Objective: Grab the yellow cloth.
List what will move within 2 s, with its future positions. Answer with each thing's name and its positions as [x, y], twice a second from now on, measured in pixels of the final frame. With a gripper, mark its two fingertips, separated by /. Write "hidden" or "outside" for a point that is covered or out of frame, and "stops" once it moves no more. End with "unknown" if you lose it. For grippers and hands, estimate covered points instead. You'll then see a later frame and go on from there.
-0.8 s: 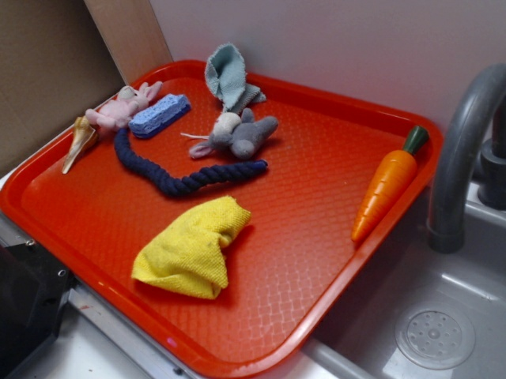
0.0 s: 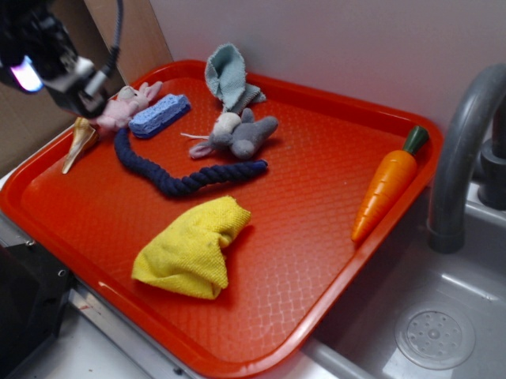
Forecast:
yellow cloth: [191, 249] [192, 251] [191, 252] [164, 227] [102, 135]
robot's right gripper: [54, 84]/[101, 104] [163, 199]/[188, 238] [208, 233]/[216, 273] [204, 243]/[208, 263] [120, 117]/[129, 125]

